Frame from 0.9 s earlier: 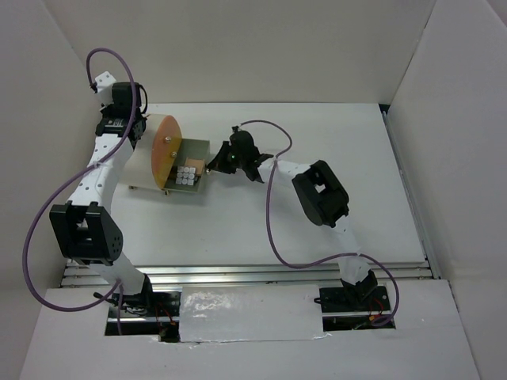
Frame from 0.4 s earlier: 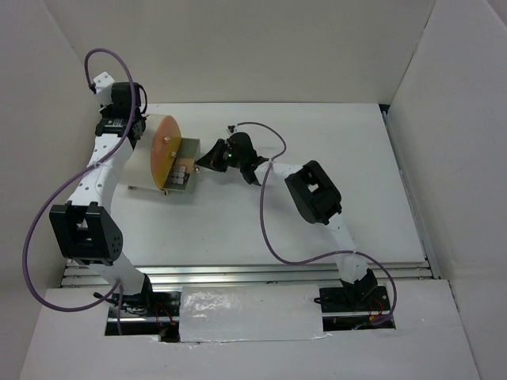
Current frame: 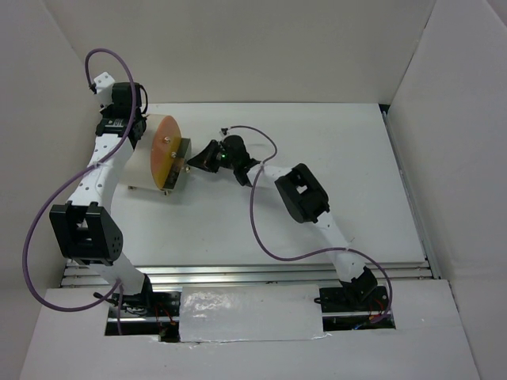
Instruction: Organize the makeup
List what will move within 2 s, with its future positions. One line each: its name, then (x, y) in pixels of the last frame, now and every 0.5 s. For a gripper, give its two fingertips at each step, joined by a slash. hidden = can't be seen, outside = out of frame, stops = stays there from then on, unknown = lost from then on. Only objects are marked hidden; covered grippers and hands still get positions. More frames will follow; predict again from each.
robot's left gripper: (125, 123)/(130, 119) (125, 124)/(131, 119) (121, 127)/(136, 115) (95, 109)/(125, 90) (94, 190)/(126, 176)
robot's right gripper: (189, 162)/(190, 163) (177, 160)/(178, 161) (182, 164)/(183, 166) (229, 120)/(249, 126) (370, 185)/(393, 184)

